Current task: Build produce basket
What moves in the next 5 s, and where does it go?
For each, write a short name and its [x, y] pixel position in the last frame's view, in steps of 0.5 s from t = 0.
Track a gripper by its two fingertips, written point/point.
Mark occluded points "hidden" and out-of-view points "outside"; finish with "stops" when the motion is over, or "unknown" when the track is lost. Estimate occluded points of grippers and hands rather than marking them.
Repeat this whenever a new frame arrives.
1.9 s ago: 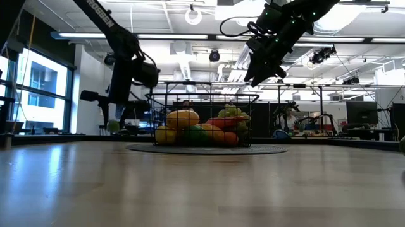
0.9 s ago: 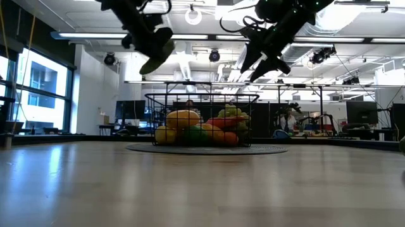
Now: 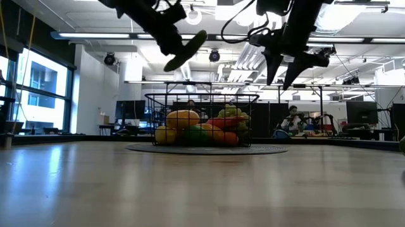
green cucumber: [186, 52] [205, 64] [208, 79] [212, 86] [222, 106] [223, 113] stops
robot's left gripper: [189, 53]/[190, 56] [207, 63]/[208, 68] [213, 80]/[212, 88] [218, 77]/[215, 88] [219, 72]/[214, 81] [214, 71]/[209, 78] [194, 61]/[189, 65] [183, 45]/[177, 47] [171, 45]/[164, 38] [168, 36]/[162, 23] [166, 34]/[158, 21]
robot's right gripper: [268, 86]/[281, 90] [278, 87]/[293, 90] [280, 86]/[295, 90] [280, 86]/[294, 90] [280, 86]/[294, 90] [280, 86]/[295, 90] [292, 78]/[307, 85] [338, 65]/[351, 77] [395, 58]/[395, 74] outside outside

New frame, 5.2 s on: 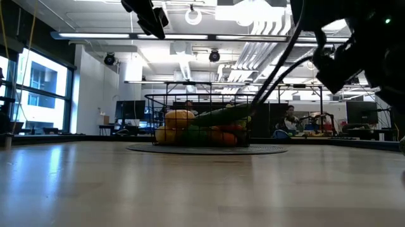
dark green avocado: [404, 146] [404, 144] [385, 129] [289, 89] [210, 57] [204, 58] [208, 75] [204, 95] hidden hidden hidden
robot's left gripper: [163, 38]/[156, 25] [163, 38]/[155, 25] [150, 43]/[141, 31] [145, 51]/[138, 41] [141, 71]/[138, 64] [141, 81]/[140, 77] [142, 81]/[141, 76] [142, 81]/[141, 76] [142, 81]/[141, 76] [128, 86]/[129, 81] [96, 83]/[81, 73]
robot's right gripper: outside outside [390, 134]/[388, 133] [268, 79]/[274, 87] [204, 48]/[208, 57] [204, 49]/[208, 56] [204, 69]/[209, 73] [199, 89]/[204, 92] [199, 88]/[209, 93] [197, 75]/[207, 80] [196, 77]/[207, 85]

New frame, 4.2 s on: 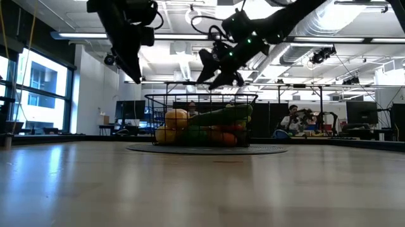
robot's left gripper: [140, 83]/[140, 77] [116, 87]/[112, 80] [85, 79]/[62, 67] [47, 64]/outside outside outside outside outside outside outside outside
robot's right gripper: [197, 83]/[208, 88] [197, 75]/[208, 81] [194, 73]/[204, 83] [203, 59]/[214, 69] [206, 50]/[216, 61] [204, 45]/[213, 57] [204, 45]/[214, 57] [204, 46]/[214, 58] [210, 27]/[218, 42] [222, 1]/[228, 21] outside/[232, 18]

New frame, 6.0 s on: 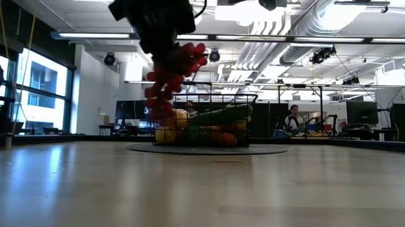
red grape bunch: [171, 78] [196, 63] [215, 50] [217, 75] [216, 91] [214, 98] [212, 106] stops
robot's left gripper: [181, 73]/[181, 73] [216, 56]/[216, 55] [220, 40]/[220, 40] [221, 67]/[222, 67] [222, 88]/[222, 87] [218, 91]/[222, 86] [214, 88]/[220, 81] [208, 58]/[212, 52] [199, 46]/[203, 41] [193, 51]/[197, 45] [191, 45]/[195, 40]
robot's right gripper: outside/[228, 1] outside/[230, 5] outside/[232, 7] outside/[235, 9] outside/[236, 11] outside/[236, 12] outside/[236, 9] outside/[264, 19] outside/[314, 19] [363, 1]/[394, 20] outside

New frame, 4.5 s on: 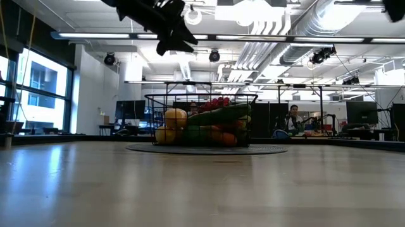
yellow-brown potato: hidden hidden hidden hidden hidden [376, 120] [297, 105] [210, 76] [185, 62] [184, 75] [179, 90]
robot's left gripper: [193, 51]/[197, 45] [191, 45]/[195, 40] [192, 45]/[195, 39] [192, 45]/[195, 39] [192, 45]/[195, 39] [184, 40]/[187, 35] [165, 38]/[169, 33] [152, 51]/[157, 47] stops
robot's right gripper: [363, 1]/[394, 20] outside outside outside outside outside [297, 104]/[306, 107] [204, 77]/[212, 83] [177, 59]/[183, 65] [181, 74]/[187, 78] [176, 93]/[182, 97]

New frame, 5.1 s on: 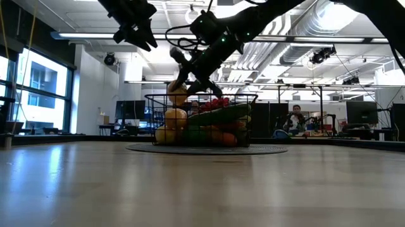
yellow-brown potato: [177, 93] [166, 101] stops
robot's left gripper: [150, 50]/[156, 47] [150, 50]/[156, 47] [149, 52]/[155, 49] [148, 53]/[153, 50] [152, 51]/[157, 47] [155, 48]/[159, 44] [157, 47]/[161, 42] [158, 44]/[162, 39] stops
robot's right gripper: [174, 91]/[180, 96] [165, 84]/[176, 97] [166, 76]/[178, 90] [190, 67]/[204, 77] [226, 72]/[242, 76] [278, 71]/[292, 69] [323, 64]/[333, 61] [404, 57]/outside outside outside outside

